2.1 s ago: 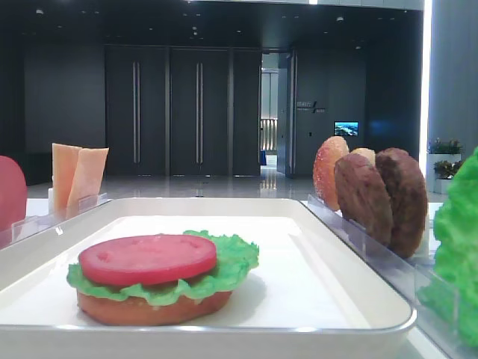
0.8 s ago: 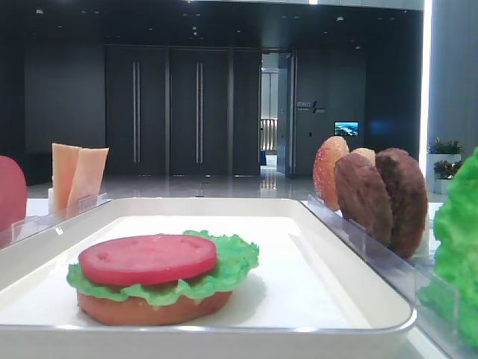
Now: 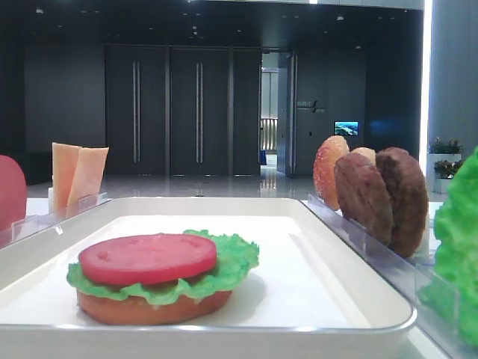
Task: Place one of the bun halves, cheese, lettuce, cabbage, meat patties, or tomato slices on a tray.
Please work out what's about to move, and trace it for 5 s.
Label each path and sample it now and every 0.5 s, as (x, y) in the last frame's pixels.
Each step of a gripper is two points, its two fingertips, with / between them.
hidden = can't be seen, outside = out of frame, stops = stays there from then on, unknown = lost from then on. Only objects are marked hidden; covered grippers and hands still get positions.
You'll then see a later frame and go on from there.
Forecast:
robot's right gripper: outside outside outside outside outside (320, 36)/(382, 47) (293, 84)/(353, 93) (286, 117)/(344, 125) (292, 142)/(350, 147) (301, 164)/(356, 166) (299, 183)/(354, 184)

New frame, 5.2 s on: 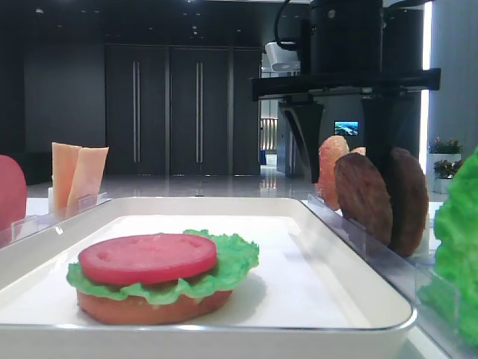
brown meat patty: (364, 200) (364, 200) (368, 194) (363, 168) (317, 116) (229, 77) (142, 62) (134, 111) (141, 174) (136, 202) (133, 204)
robot's right gripper: (306, 183)/(359, 183) (333, 183)/(351, 182) (342, 182)/(355, 181) (334, 133)/(349, 134) (302, 64)/(317, 67) (205, 27)/(219, 36) outside (132, 36)/(144, 53) (134, 128)/(146, 143) (133, 123)/(144, 138) (130, 137)/(141, 152)

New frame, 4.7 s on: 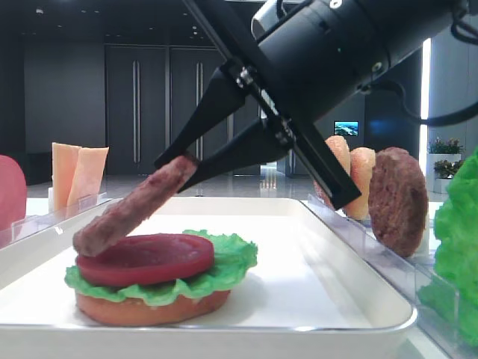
brown meat patty: (134, 206) (133, 204) (141, 212) (150, 226) (155, 238) (157, 243) stops
robot's right gripper: (129, 142)/(140, 157) (130, 137)/(141, 152) (125, 128)/(153, 167) (128, 131)/(176, 194) (136, 148)/(189, 210) (138, 151)/(191, 212) (144, 121)/(201, 180) (147, 55)/(210, 112) outside/(282, 35) outside/(353, 5) (417, 17)/(469, 27)

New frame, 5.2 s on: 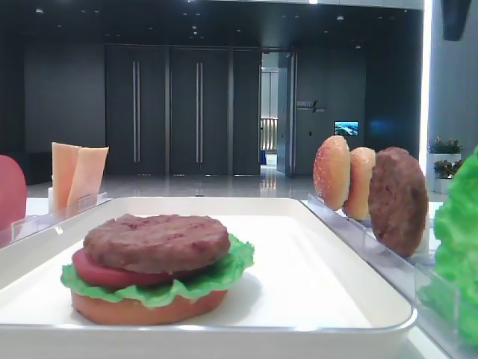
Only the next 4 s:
robot's right gripper: (470, 24)/outside outside outside stops

